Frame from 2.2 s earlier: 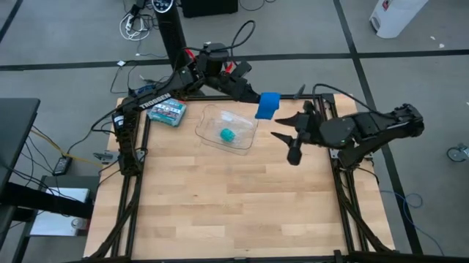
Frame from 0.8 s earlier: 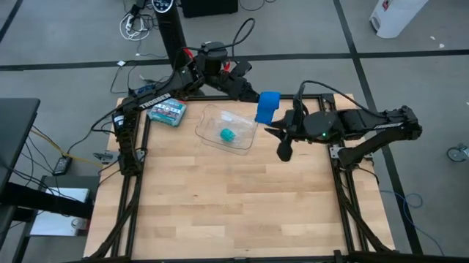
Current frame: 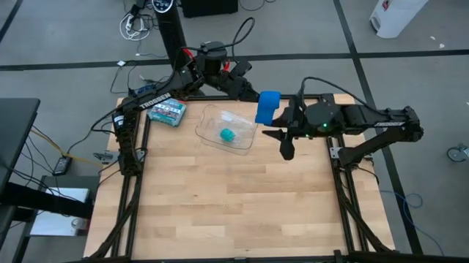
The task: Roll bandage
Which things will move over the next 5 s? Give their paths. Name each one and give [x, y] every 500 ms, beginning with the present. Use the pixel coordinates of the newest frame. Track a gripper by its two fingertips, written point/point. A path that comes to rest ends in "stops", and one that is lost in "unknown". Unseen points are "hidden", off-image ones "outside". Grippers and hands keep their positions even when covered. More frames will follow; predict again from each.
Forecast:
blue bandage roll: [267, 107] [267, 104] [268, 107] [270, 107] [270, 99] [273, 99] [274, 107] [275, 115] [275, 116] [275, 114] [275, 112]
robot's left gripper: [267, 102]/[267, 102] [267, 101]/[267, 101] [266, 100]/[266, 100] [265, 96]/[265, 96] [268, 94]/[268, 94] [270, 102]/[270, 102] [273, 113]/[273, 113] stops
robot's right gripper: [263, 131]/[265, 125] [262, 126]/[263, 120] [268, 122]/[268, 122] [278, 130]/[278, 130] [271, 117]/[271, 117] [276, 105]/[276, 105] [279, 97]/[279, 97] [276, 109]/[276, 109] [276, 115]/[275, 106] [275, 112]/[275, 102] [276, 111]/[276, 101]

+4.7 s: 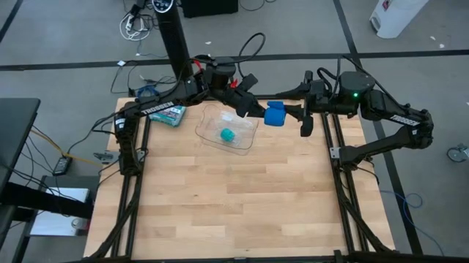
robot's right gripper: [275, 110]/[275, 100] [276, 113]/[276, 104] [278, 119]/[278, 109] [285, 101]/[288, 94] [269, 111]/[272, 107] [268, 118]/[270, 112] [274, 103]/[277, 97] [262, 109]/[264, 104] [268, 100]/[270, 95] [266, 109]/[268, 104] [266, 102]/[268, 95]

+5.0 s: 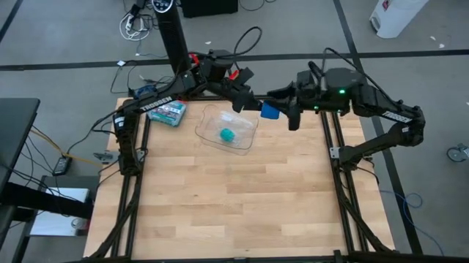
blue bandage roll: [270, 110] [264, 127] [239, 140] [218, 153] [214, 167] [210, 175] [207, 178] [206, 178] hidden hidden hidden
robot's left gripper: [268, 110]/[268, 110] [261, 126]/[261, 127] [232, 135]/[232, 136] [216, 147]/[216, 148] [212, 162]/[212, 163] [204, 172]/[204, 174] [205, 171]/[205, 172] [202, 171]/[202, 177] [199, 170]/[199, 180] [204, 167]/[205, 176] [206, 165]/[208, 171]
robot's right gripper: [266, 102]/[268, 95] [287, 92]/[290, 86] [283, 103]/[285, 97] [257, 121]/[260, 115] [258, 120]/[260, 113] stops

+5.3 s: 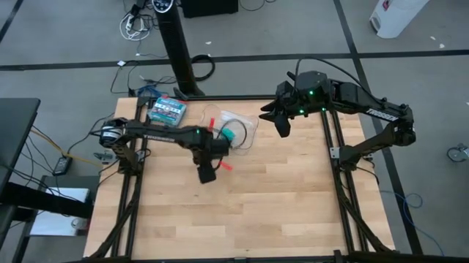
robot's left gripper: [204, 165]/[206, 171] [204, 167]/[206, 174] [204, 169]/[207, 176] [208, 160]/[207, 171] [212, 161]/[211, 172] [206, 164]/[206, 169] [206, 170]/[206, 174] [216, 161]/[217, 165] [232, 141]/[234, 146] [228, 123]/[230, 128] [227, 122]/[231, 130]

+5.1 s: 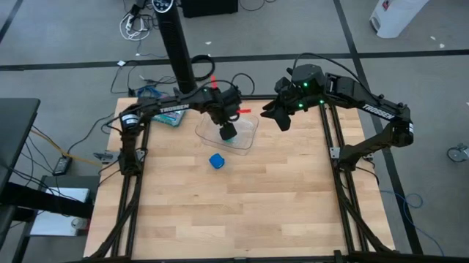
robot's left gripper: [226, 122]/[230, 131] [228, 125]/[230, 130] [233, 123]/[233, 123] [236, 119]/[237, 120] [226, 131]/[230, 137] [232, 131]/[233, 131] [239, 119]/[239, 119] [235, 127]/[237, 130] [231, 122]/[230, 134] [227, 124]/[227, 132] [230, 129]/[230, 129]
robot's right gripper: [261, 115]/[263, 110] [262, 115]/[264, 109] [265, 114]/[267, 108] [272, 107]/[274, 102] stops

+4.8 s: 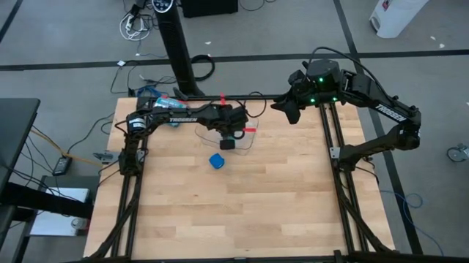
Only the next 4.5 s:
clear bag with teal bandage: [234, 131] [242, 121] [252, 117] [267, 150] [285, 182] [297, 175] [301, 172] [296, 171] [291, 165] [289, 167]
robot's left gripper: [231, 129]/[231, 129] [232, 122]/[232, 122] [244, 115]/[244, 116] [256, 146]/[256, 146] [273, 179]/[273, 179] [290, 173]/[290, 173] [290, 173]/[290, 173] [288, 165]/[288, 165] [281, 158]/[281, 158] [278, 162]/[278, 162]
robot's right gripper: [271, 107]/[274, 102] [275, 105]/[278, 100] [281, 117]/[282, 111] [279, 122]/[280, 116] [290, 138]/[291, 132] [309, 156]/[305, 149] [307, 157]/[302, 150] [302, 157]/[301, 156] [304, 156]/[304, 155] [302, 152]/[299, 147]

